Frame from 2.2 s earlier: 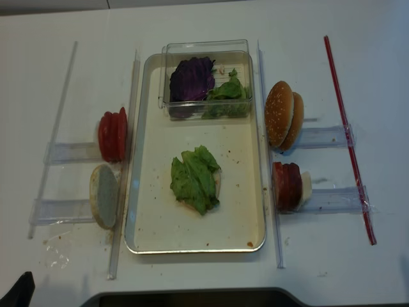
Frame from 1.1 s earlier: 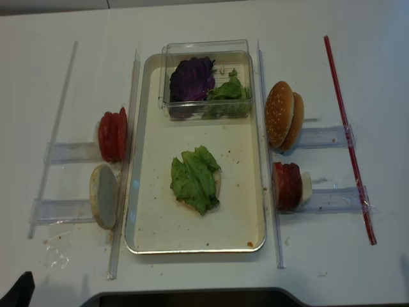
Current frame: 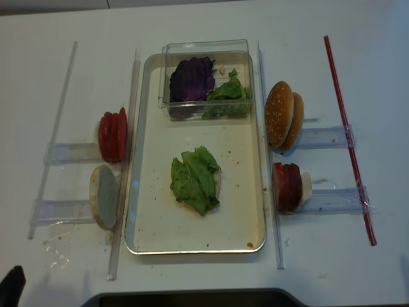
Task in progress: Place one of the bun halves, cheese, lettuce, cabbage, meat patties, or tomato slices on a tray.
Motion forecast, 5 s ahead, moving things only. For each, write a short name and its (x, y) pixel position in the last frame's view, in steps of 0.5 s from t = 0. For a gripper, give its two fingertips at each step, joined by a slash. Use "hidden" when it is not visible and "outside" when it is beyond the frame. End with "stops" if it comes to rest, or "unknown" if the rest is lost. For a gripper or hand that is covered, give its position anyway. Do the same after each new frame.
black robot gripper: (20, 266)/(0, 270) (18, 223)/(1, 229) (41, 189)/(11, 195) (74, 168)/(48, 174) (102, 127)/(80, 130) (121, 125)/(103, 122) (129, 118)/(107, 115) (133, 123)/(110, 119) (135, 131)/(113, 127) (130, 132)/(115, 129) (126, 130)/(118, 128)

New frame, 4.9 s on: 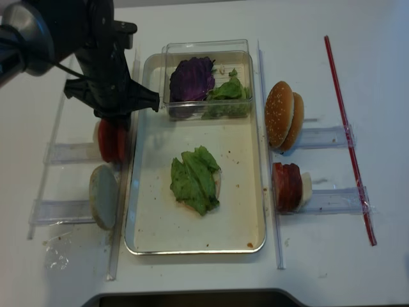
red tomato slice: (122, 134) (120, 132) (120, 128) (121, 121) (127, 123) (144, 132) (165, 122) (178, 112) (196, 141) (197, 165) (198, 168)
black robot gripper: (127, 130)/(118, 129) (125, 127)/(117, 126) (124, 121)/(117, 120) (125, 110)/(118, 109) (130, 110)/(124, 111) (146, 123)/(140, 125) (165, 113)/(160, 116) (177, 99)/(172, 104) (196, 128)/(191, 132) (197, 153)/(193, 158) (199, 155)/(193, 161)

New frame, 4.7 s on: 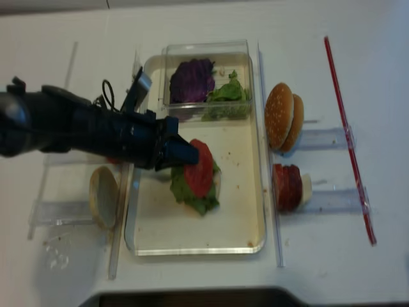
black robot gripper: (198, 156)/(194, 161) (200, 155)/(193, 162) (202, 154)/(191, 164) (204, 153)/(189, 166) (199, 150)/(183, 161) (191, 143)/(173, 150) (177, 122)/(155, 124) (160, 107)/(135, 106) (131, 112)/(104, 107) (105, 103)/(74, 95) (79, 83)/(51, 81)

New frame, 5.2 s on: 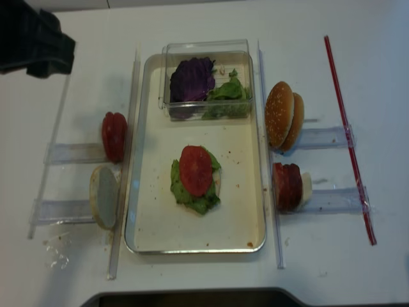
black robot gripper: (66, 72)/(40, 76) (17, 85)/(7, 87) outside outside outside outside (23, 290)/(0, 292) (24, 281)/(0, 284) (20, 278)/(0, 281) (16, 275)/(0, 279) (14, 274)/(0, 278)

